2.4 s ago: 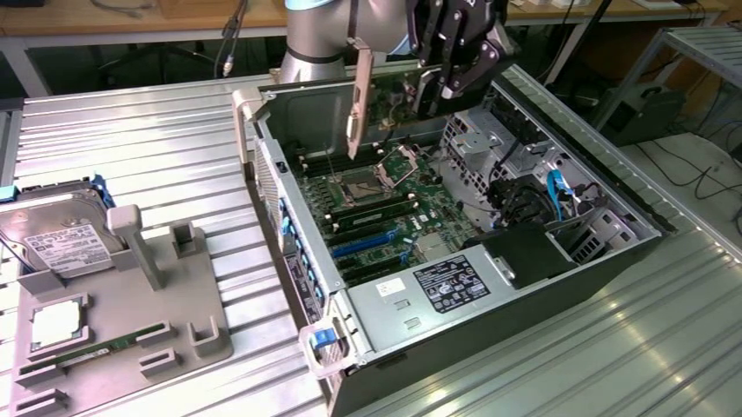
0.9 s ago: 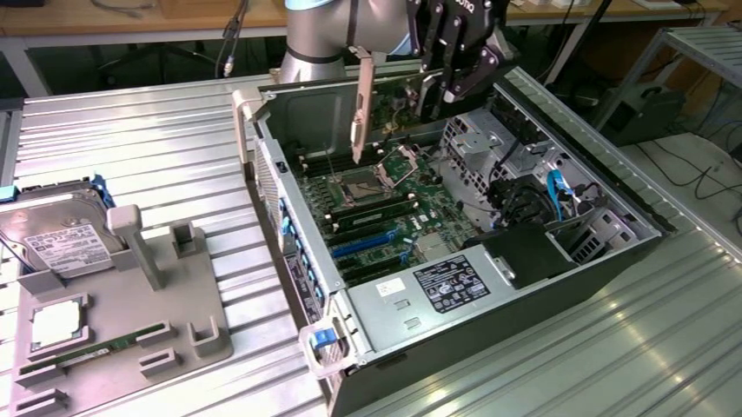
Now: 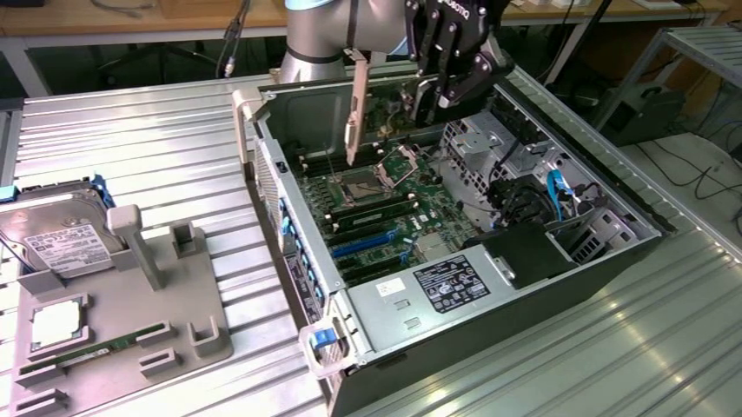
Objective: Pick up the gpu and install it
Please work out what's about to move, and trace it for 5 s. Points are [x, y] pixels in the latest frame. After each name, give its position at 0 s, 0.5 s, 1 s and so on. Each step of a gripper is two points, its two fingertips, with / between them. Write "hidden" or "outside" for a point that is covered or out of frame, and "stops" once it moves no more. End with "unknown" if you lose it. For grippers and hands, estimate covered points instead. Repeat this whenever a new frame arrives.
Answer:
green graphics card with metal bracket: [413, 102] [409, 107] [407, 110] [404, 114] [401, 118] [399, 123] [398, 128] [396, 132] [395, 137] stops
gripper: [425, 109]/[434, 120] [421, 114]/[430, 125] [419, 117]/[428, 128] [417, 120]/[425, 131] [413, 122]/[420, 133] [411, 126]/[419, 137] [409, 129]/[417, 140] [407, 134]/[415, 145] [406, 137]/[414, 148] stops

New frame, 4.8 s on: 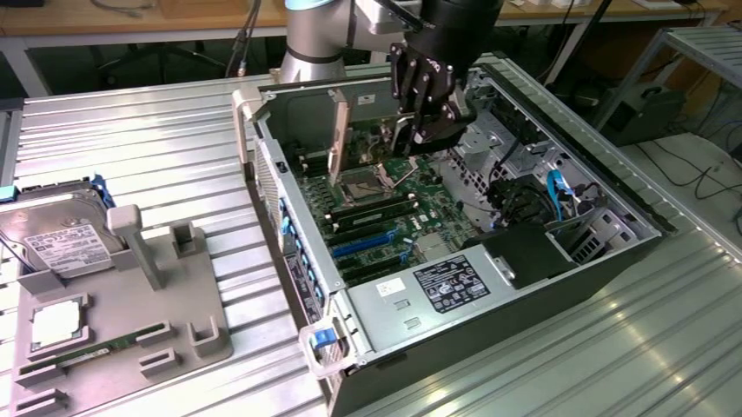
green graphics card with metal bracket: [393, 140] [393, 144] [391, 149] [390, 152] [389, 156] [387, 160] [386, 163] [383, 171] [377, 184] [372, 198] [367, 210]
gripper: [405, 141]/[412, 152] [404, 144]/[411, 155] [403, 148]/[410, 159] [402, 152]/[409, 163] [401, 156]/[408, 167] [399, 160]/[406, 170] [398, 163]/[405, 174] [397, 167]/[404, 177] [396, 171]/[403, 182] [390, 196]/[397, 207] [380, 208]/[385, 219]

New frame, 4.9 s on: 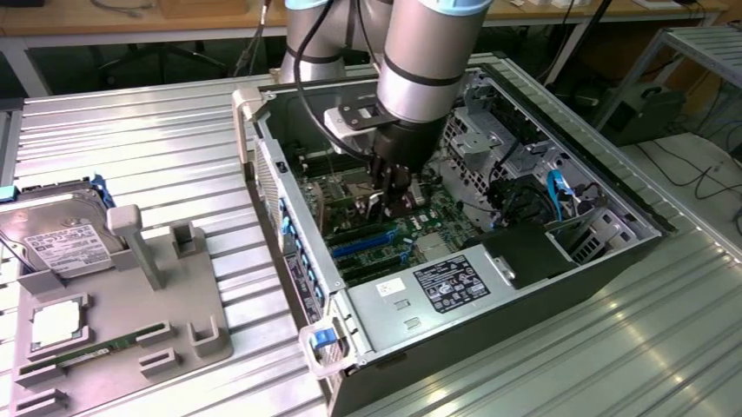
green graphics card with metal bracket: [368, 208] [365, 216] [363, 224] [362, 225] [361, 226] stops
gripper: [380, 207]/[386, 218] [376, 217]/[382, 228] [375, 219]/[381, 230] [374, 221]/[380, 232] [374, 223]/[380, 234] [372, 224]/[378, 235] stops

